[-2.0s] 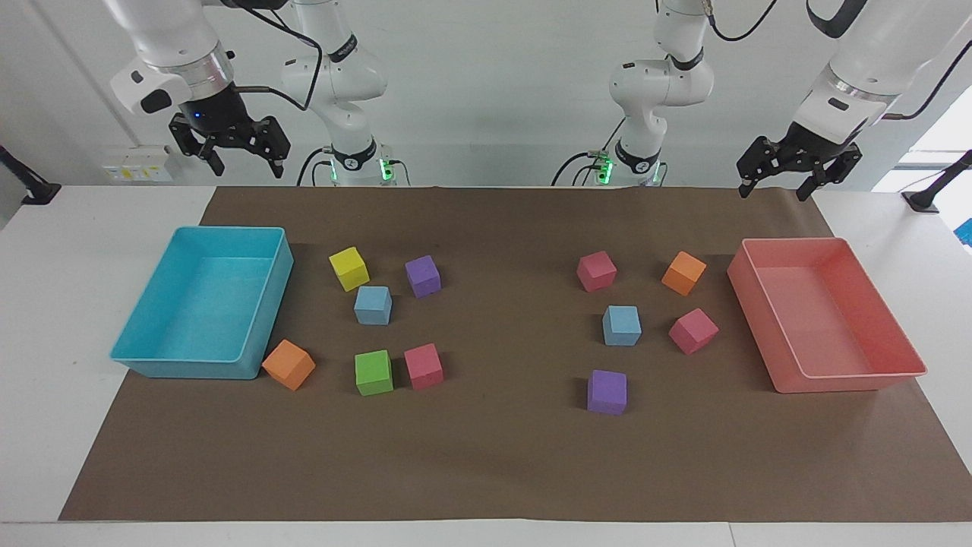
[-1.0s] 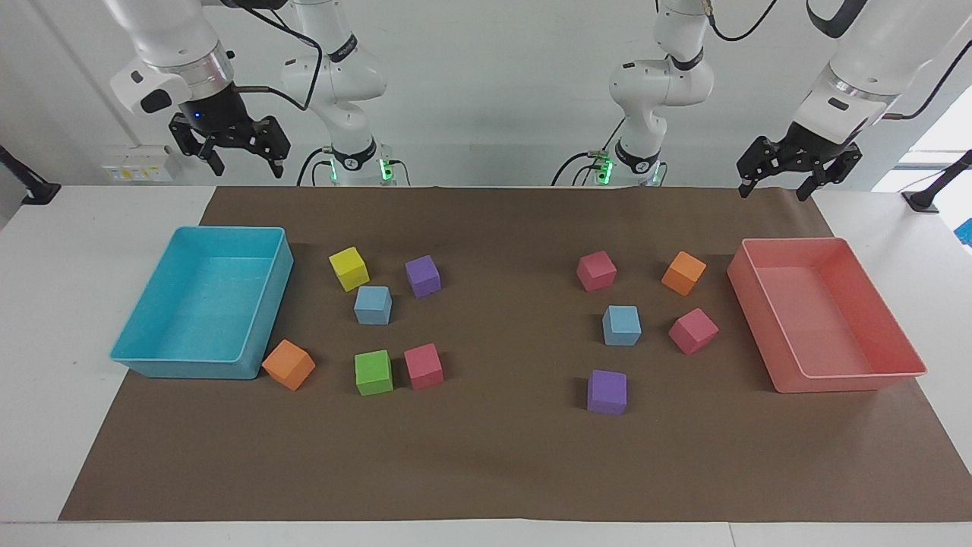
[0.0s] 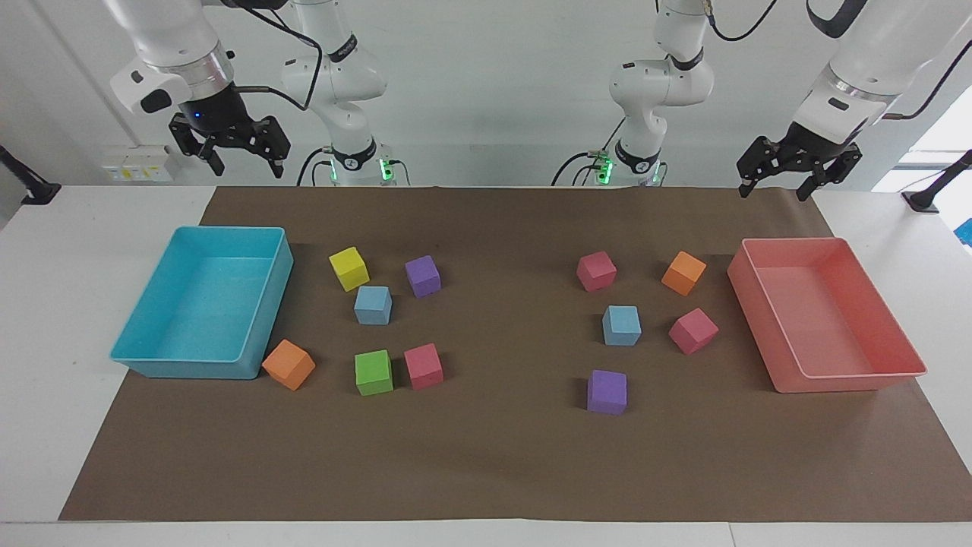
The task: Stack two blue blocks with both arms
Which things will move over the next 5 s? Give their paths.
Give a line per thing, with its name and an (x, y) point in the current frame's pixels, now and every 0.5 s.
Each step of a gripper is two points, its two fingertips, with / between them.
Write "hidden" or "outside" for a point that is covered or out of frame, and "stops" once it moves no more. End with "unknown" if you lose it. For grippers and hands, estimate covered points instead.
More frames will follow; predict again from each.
robot's right gripper: (222, 171)/(277, 174) (222, 171)/(277, 174) (222, 171)/(277, 174) (219, 176)/(274, 178) (234, 196)/(288, 197) (300, 251)/(351, 251) (320, 284)/(365, 281) (336, 300)/(379, 297) (349, 305)/(390, 302) stops

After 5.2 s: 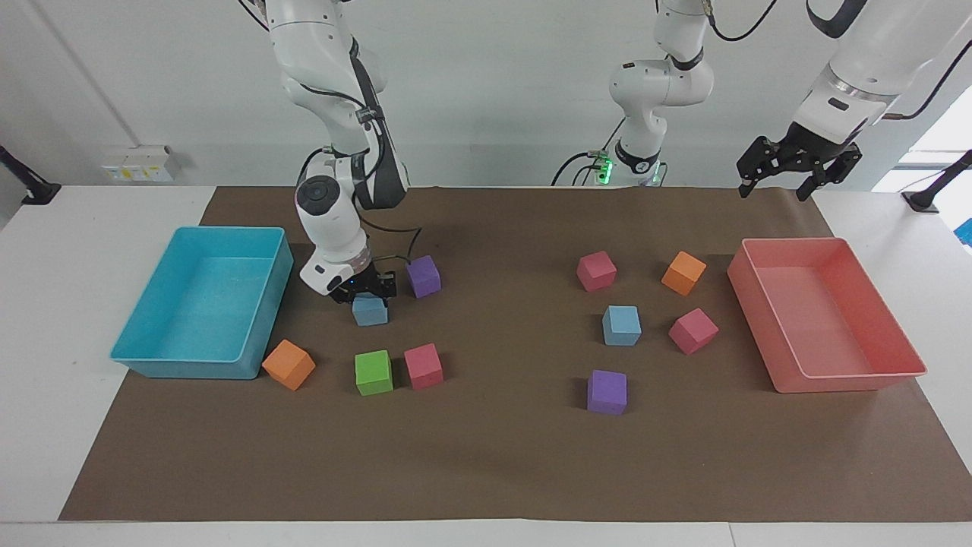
light blue block: (369, 307) (368, 310) (365, 287) (414, 289) (470, 301) (502, 310) (514, 314) stops
robot's right gripper: (359, 309)/(384, 306) (357, 312)/(383, 309) (353, 287)/(381, 283) (400, 286)/(428, 283) (462, 302)/(490, 302) (488, 311)/(515, 310) (501, 315)/(527, 313) (499, 318)/(525, 317) (499, 318)/(525, 317) (493, 315)/(534, 312) (491, 294)/(534, 291)

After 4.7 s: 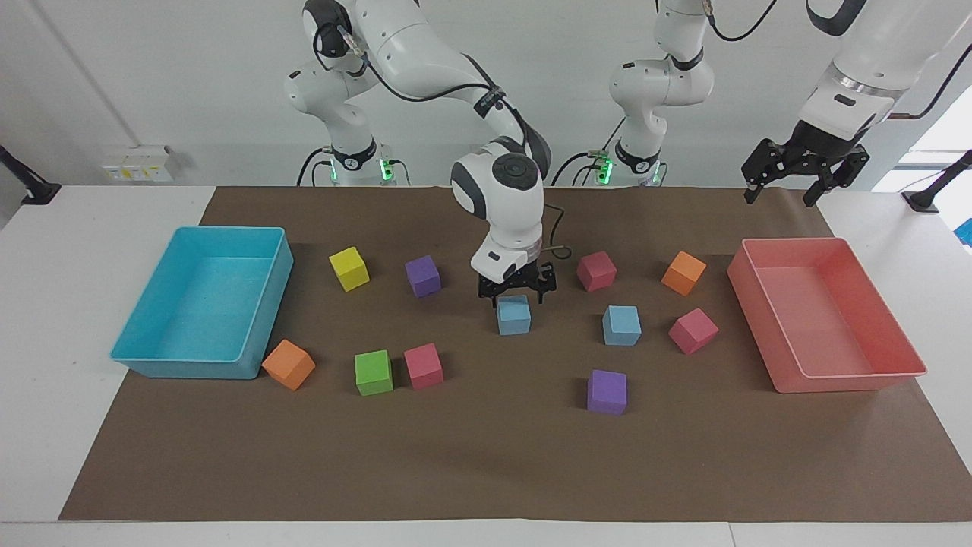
robot's left gripper: (753, 199)/(808, 201) (744, 217)/(800, 220) (699, 261)/(753, 266) (643, 310)/(691, 315) (620, 323)/(664, 327) (610, 324)/(652, 328) (611, 325)/(653, 328) (602, 333)/(643, 337) (602, 333)/(643, 335) (601, 331)/(639, 331) (606, 328)/(631, 328)
robot's right gripper: (495, 307)/(537, 303) (482, 291)/(526, 288) (490, 300)/(514, 294) (494, 302)/(495, 302) (487, 304)/(487, 304) (481, 310)/(482, 310) stops

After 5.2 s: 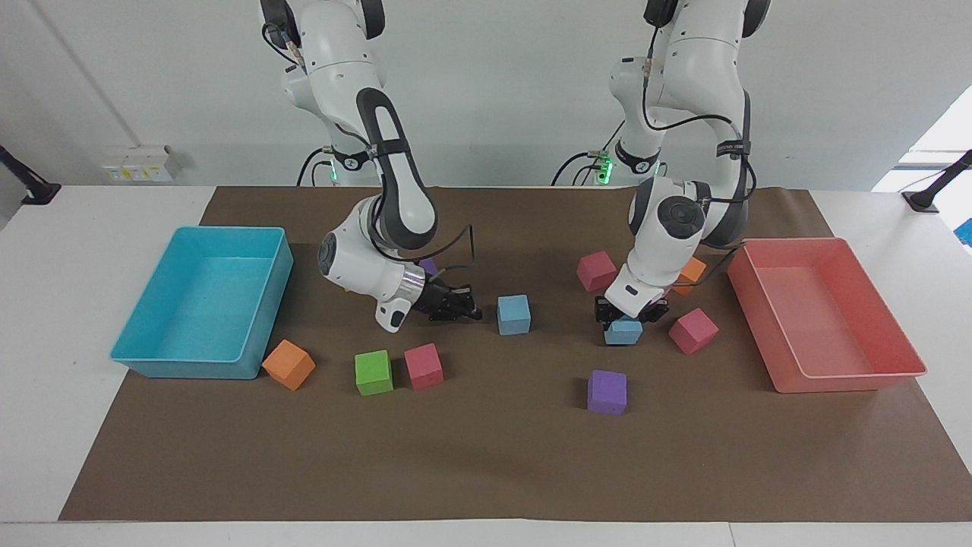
light blue block: (623, 325) (603, 311) (552, 301) (532, 300) (520, 301) (516, 300) (516, 298) stops
robot's left gripper: (607, 329)/(633, 329) (587, 315)/(615, 313) (534, 305)/(561, 302) (511, 304)/(537, 302) (506, 304)/(531, 302) (501, 306)/(527, 304) (502, 305)/(527, 303) (497, 302)/(522, 301) stops

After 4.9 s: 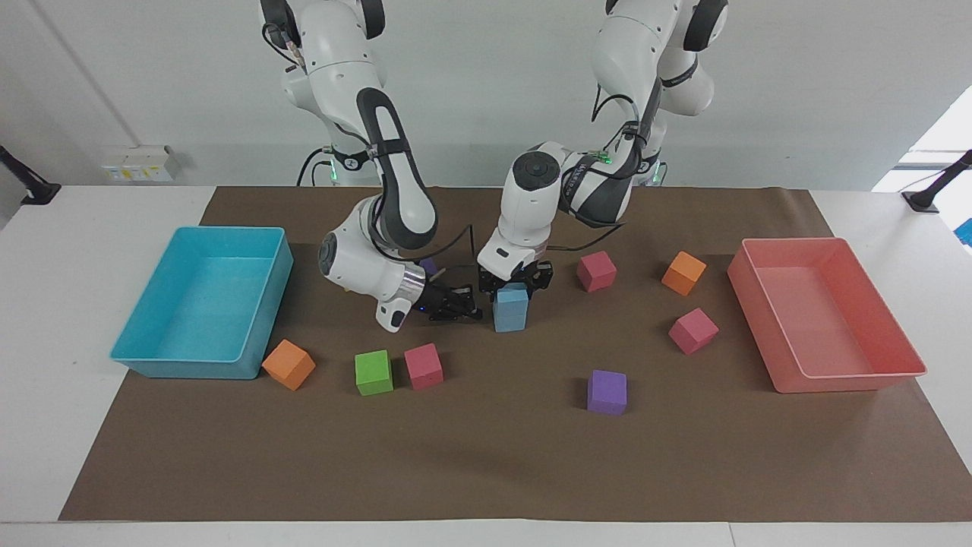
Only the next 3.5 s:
robot's left gripper: (493, 301)/(526, 299) (503, 292)/(545, 288) (518, 285)/(561, 282) (578, 262)/(624, 264) (660, 238)/(711, 244) (713, 222)/(768, 227) (724, 214)/(779, 218) (726, 205)/(781, 209)
robot's right gripper: (479, 317)/(480, 317) (480, 317)/(480, 316) (464, 310)/(465, 310) (403, 309)/(431, 298) (328, 294)/(376, 284) (266, 260)/(317, 256) (230, 229)/(281, 229) (213, 187)/(266, 188)

